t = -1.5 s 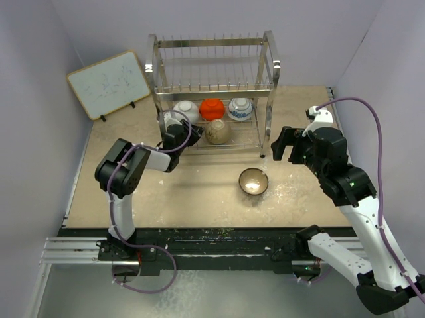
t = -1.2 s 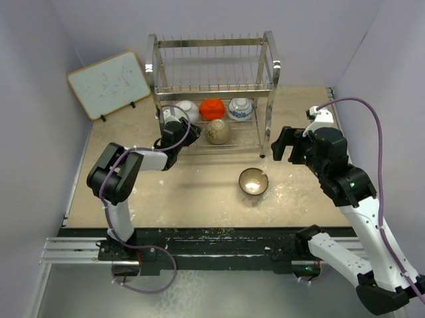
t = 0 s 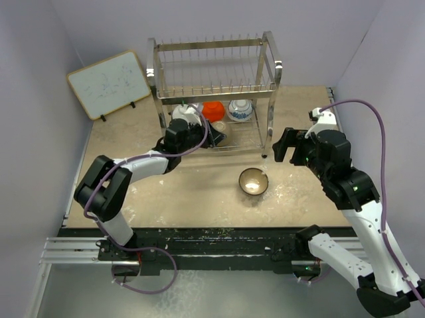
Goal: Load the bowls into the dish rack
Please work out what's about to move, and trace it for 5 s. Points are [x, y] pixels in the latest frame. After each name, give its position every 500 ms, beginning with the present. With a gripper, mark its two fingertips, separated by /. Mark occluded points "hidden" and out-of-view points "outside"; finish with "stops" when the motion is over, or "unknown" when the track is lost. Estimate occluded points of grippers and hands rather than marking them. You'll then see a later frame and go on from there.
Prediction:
tan ceramic bowl: [218, 133] hidden hidden hidden [198, 134] [191, 135] stops
robot's left gripper: [219, 134]/[225, 135] [234, 135]/[240, 137] [237, 129]/[245, 131] [224, 127]/[232, 128] [213, 135]/[222, 135] [204, 137]/[218, 138] [212, 137]/[226, 141] [230, 159]/[243, 172] [246, 180]/[252, 194] [258, 186]/[262, 200] [256, 185]/[260, 198]
robot's right gripper: [275, 144]/[301, 145] [275, 144]/[301, 145] [275, 144]/[301, 145] [275, 144]/[301, 145] [275, 144]/[301, 145] [276, 145]/[301, 145] [276, 145]/[302, 146] [277, 145]/[303, 146] [281, 143]/[307, 144] [284, 142]/[310, 144] [284, 143]/[311, 144]

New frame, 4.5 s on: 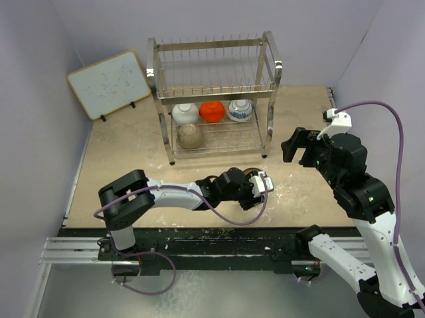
dark brown bowl: [253, 182] [253, 182] [249, 179] [243, 173] [243, 154] [250, 140] [248, 133] [245, 130] [240, 128] [233, 130] [229, 131]
robot's left gripper: [258, 186]/[262, 201] [256, 185]/[260, 198] [259, 189]/[259, 189] [251, 177]/[252, 178] [252, 151]/[252, 151] [255, 133]/[255, 133] [253, 119]/[254, 118] [251, 119]/[252, 119] [237, 119]/[237, 118] [224, 123]/[227, 118] [219, 125]/[224, 118]

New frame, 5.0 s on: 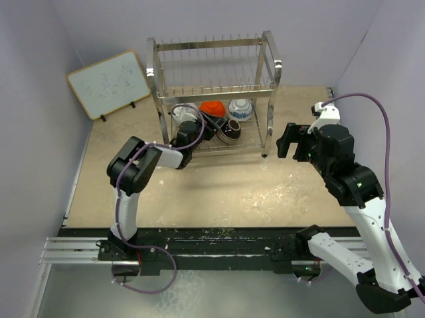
tan ceramic bowl: hidden hidden [188, 140] [188, 140] hidden hidden [188, 165] stops
dark brown bowl: [229, 131] [226, 133] [223, 134] [223, 134] [223, 140] [223, 150] stops
metal dish rack: [214, 97] [214, 97] [214, 97] [214, 97] [213, 104] [209, 117] stops
white bowl: [185, 114] [185, 114] [185, 114] [185, 114] [182, 124] [178, 139] stops
orange bowl: [212, 111] [212, 111] [212, 111] [212, 111] [210, 117] [207, 129] stops
blue-patterned white bowl: [240, 110] [240, 110] [240, 110] [240, 110] [237, 115] [233, 123] stops
robot's left gripper: [218, 125]/[224, 118] [210, 124]/[221, 112] [206, 125]/[221, 113] [213, 129]/[233, 125] [205, 145]/[226, 146] [208, 158]/[229, 162] [216, 154]/[236, 159] [209, 155]/[228, 162] [206, 157]/[225, 167] [209, 163]/[227, 177] [214, 167]/[233, 186]
robot's right gripper: [279, 140]/[306, 140] [279, 140]/[305, 141] [278, 141]/[305, 141] [278, 143]/[304, 142] [277, 146]/[303, 147] [277, 148]/[302, 149] [280, 150]/[305, 151] [280, 151]/[305, 152] [279, 152]/[304, 153] stops

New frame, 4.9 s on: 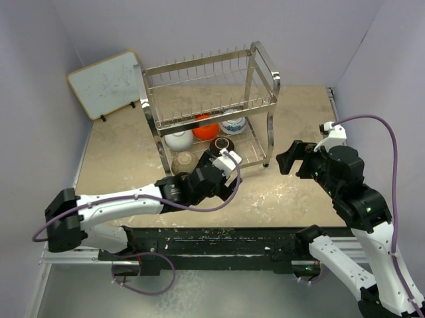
robot's left gripper: [213, 165]/[232, 182] [206, 181]/[221, 205] [204, 184]/[219, 207] [202, 184]/[218, 206] [201, 184]/[217, 206] [201, 184]/[217, 206] [199, 183]/[216, 204] [197, 182]/[214, 202] [196, 182]/[214, 201] [196, 179]/[215, 198] [194, 178]/[214, 196]

